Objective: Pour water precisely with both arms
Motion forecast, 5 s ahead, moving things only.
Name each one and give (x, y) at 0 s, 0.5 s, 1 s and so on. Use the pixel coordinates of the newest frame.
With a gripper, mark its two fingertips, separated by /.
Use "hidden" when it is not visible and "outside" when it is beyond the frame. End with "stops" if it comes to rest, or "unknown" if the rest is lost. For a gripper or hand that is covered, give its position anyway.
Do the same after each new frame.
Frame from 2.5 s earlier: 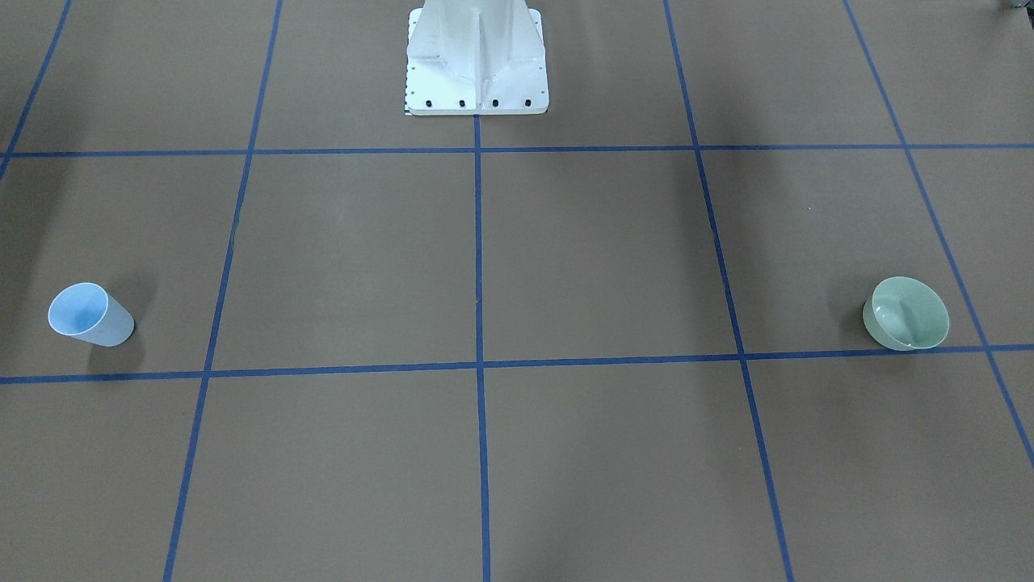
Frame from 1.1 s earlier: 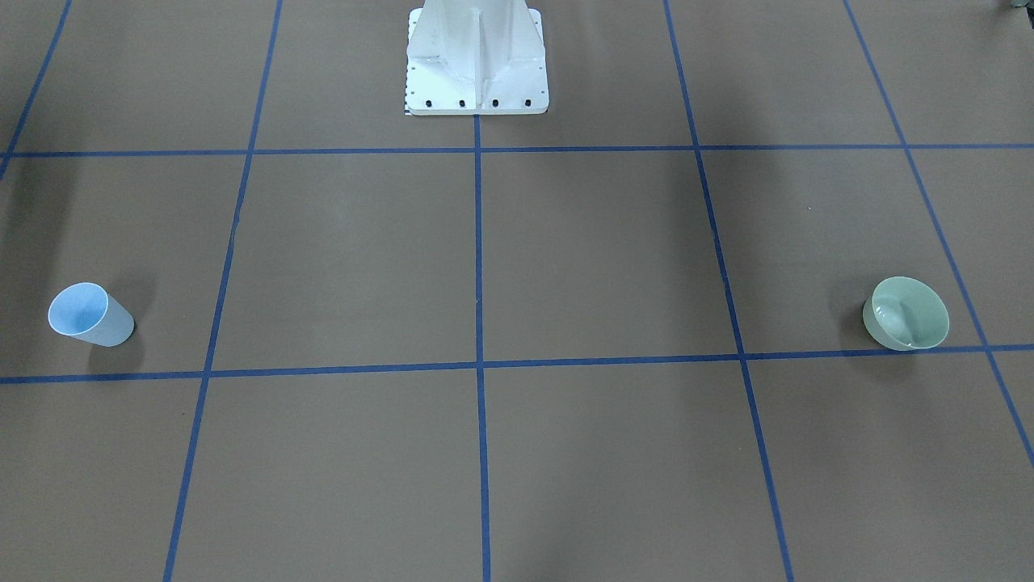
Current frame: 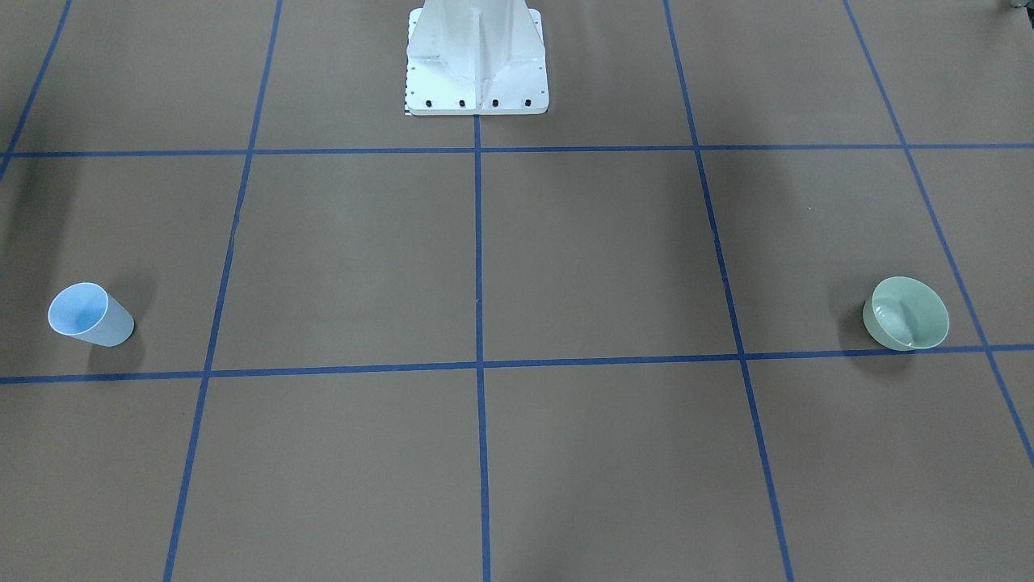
pale green bowl: (905, 314) (905, 314) (905, 314) (905, 314) (905, 314) (905, 314) (885, 307) (865, 299) (725, 306) (596, 287) (532, 275)
robot's left gripper: outside outside (1024, 297)/(969, 289) (998, 313)/(946, 308) (979, 322)/(928, 317) (953, 324)/(933, 322) (921, 316)/(920, 316) (867, 309)/(866, 309) (767, 319)/(766, 318) (636, 300)/(635, 299) (552, 276)/(551, 275)

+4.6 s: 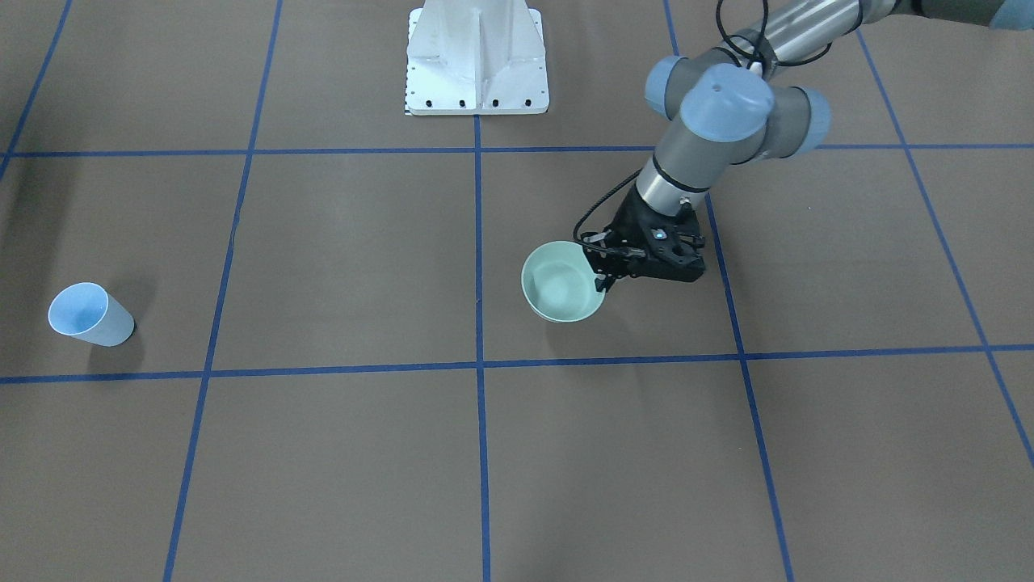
pale green bowl: (562, 281) (522, 273) (492, 267) stops
robot's left gripper: (605, 291)/(604, 291) (543, 274)/(542, 274) (529, 273)/(527, 273) (525, 270)/(498, 267) (563, 263)/(505, 255) (705, 249)/(643, 236) (920, 254)/(850, 235) outside outside outside outside
robot's right gripper: outside outside outside outside outside outside outside (132, 259)/(65, 249) (187, 270)/(125, 252) (149, 299)/(95, 273) (135, 313)/(85, 284)

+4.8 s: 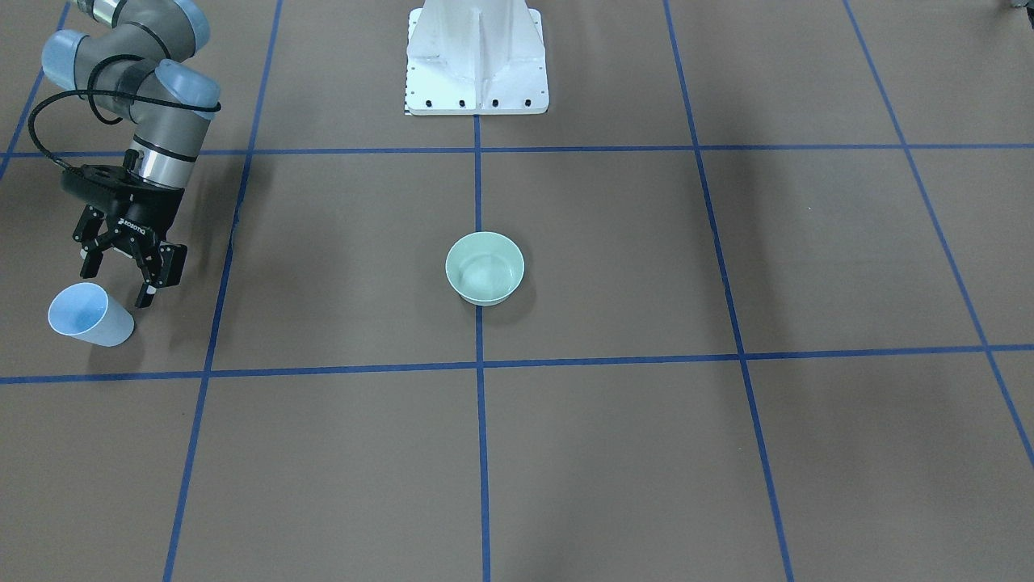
light blue cup: (90, 315) (90, 315) (90, 315) (88, 316) (78, 318) (68, 319) (79, 317) (100, 312) (186, 298) (263, 280) (315, 256)
robot's right gripper: (139, 308)/(88, 280) (133, 319)/(83, 290) (118, 327)/(69, 296) (103, 336)/(56, 304) (98, 345)/(51, 312) (82, 349)/(43, 320) (73, 351)/(35, 324) (114, 344)/(70, 322) (227, 326)/(177, 314) (319, 293)/(266, 299) (375, 248)/(334, 273)

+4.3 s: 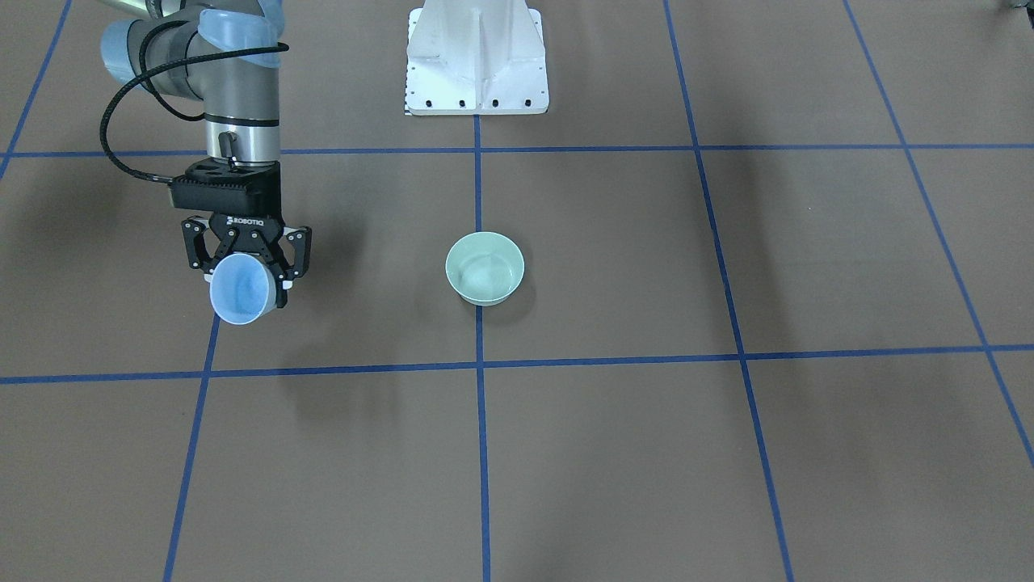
light blue cup: (247, 288) (300, 264) (352, 240) (404, 216) (431, 220) (444, 223) (455, 225) (462, 225) (461, 220) (452, 226) (438, 238)
robot's right gripper: (293, 305)/(240, 304) (362, 263)/(317, 283) (391, 228)/(358, 257) (427, 214)/(393, 241) (449, 214)/(413, 238) (469, 226)/(433, 247) (475, 218)/(437, 237) (478, 217)/(440, 234) (477, 211)/(439, 226) (493, 214)/(454, 232) (503, 222)/(460, 243)

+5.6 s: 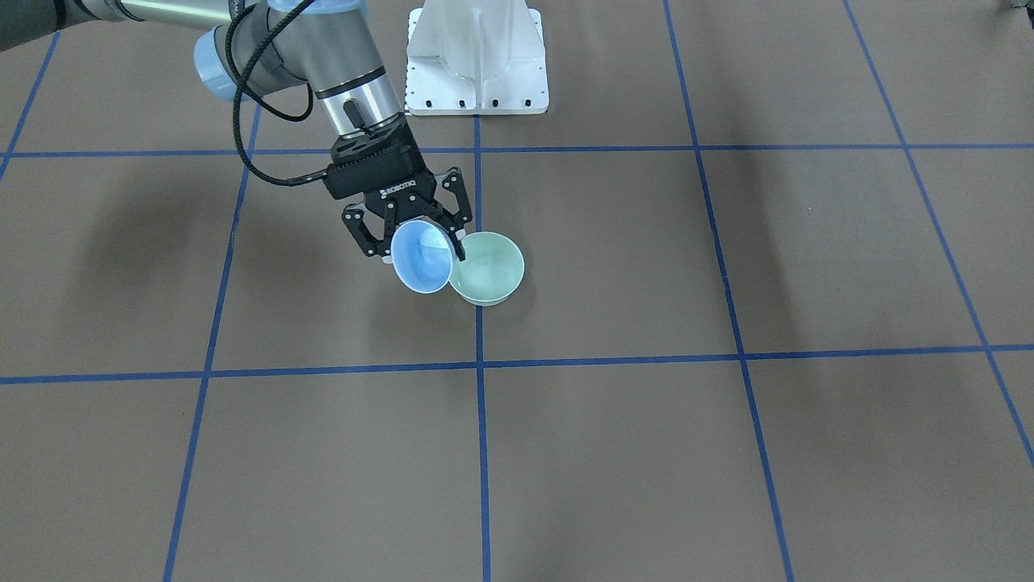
light blue cup: (420, 254) (306, 272) (193, 290) (79, 309) (67, 310) stops
robot's right gripper: (462, 265)/(412, 281) (331, 311)/(277, 315) (185, 323)/(135, 317) (93, 336)/(45, 326) (86, 337)/(38, 326) (100, 331)/(37, 319) (53, 318)/outside (11, 345)/outside outside outside outside

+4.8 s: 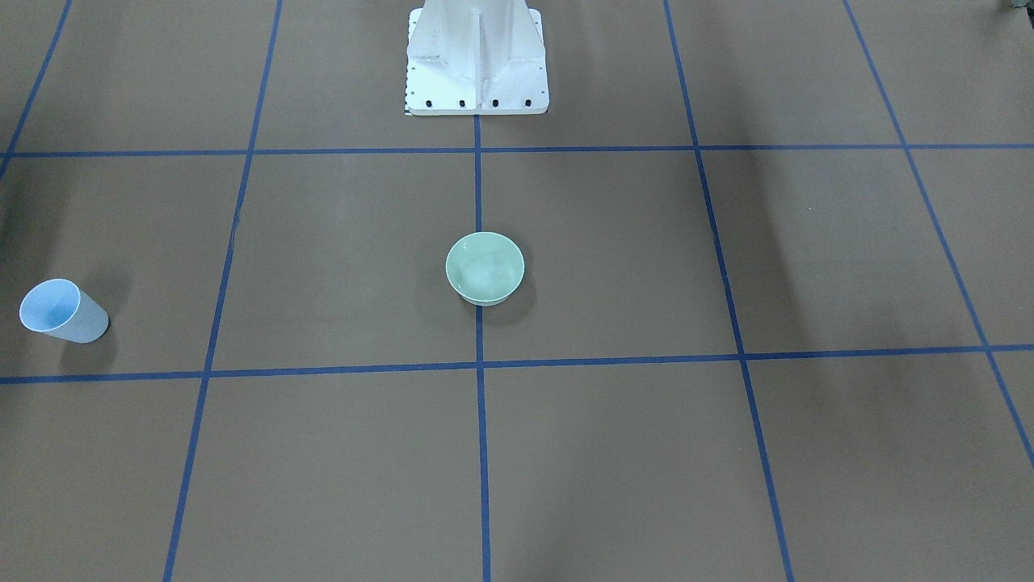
robot's left gripper: outside outside outside outside outside outside outside outside outside (1002, 232)/(941, 214) (800, 253)/(743, 246)

